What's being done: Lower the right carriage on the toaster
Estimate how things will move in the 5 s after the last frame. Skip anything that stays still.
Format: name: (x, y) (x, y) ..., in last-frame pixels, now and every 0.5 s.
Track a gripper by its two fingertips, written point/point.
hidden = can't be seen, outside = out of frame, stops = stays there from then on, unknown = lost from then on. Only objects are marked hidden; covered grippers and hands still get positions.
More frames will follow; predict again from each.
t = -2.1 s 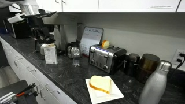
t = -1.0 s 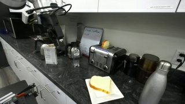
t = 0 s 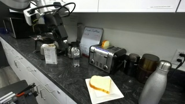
gripper: (68, 47)/(62, 48) (82, 49)/(75, 47) (94, 51)/(86, 49) (95, 51)/(86, 49) (97, 49)/(88, 47) (105, 49)/(97, 46) (108, 50)/(100, 47) (106, 51)/(102, 50) (105, 51)/(105, 51) (107, 51)/(107, 51) (107, 54)/(107, 53)

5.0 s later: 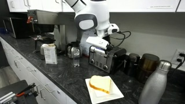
black toaster carriage lever: (106, 57) (106, 57) (106, 57) (106, 57) hidden hidden hidden hidden hidden hidden (104, 64)
gripper: (107, 54)/(107, 53) (107, 55)/(107, 55) (107, 55)/(107, 55) (106, 60)/(106, 60) (106, 62)/(106, 62) (106, 63)/(106, 63) (106, 63)/(106, 63) (106, 63)/(106, 63) (106, 63)/(105, 63) (105, 63)/(104, 63) (103, 62)/(103, 62)

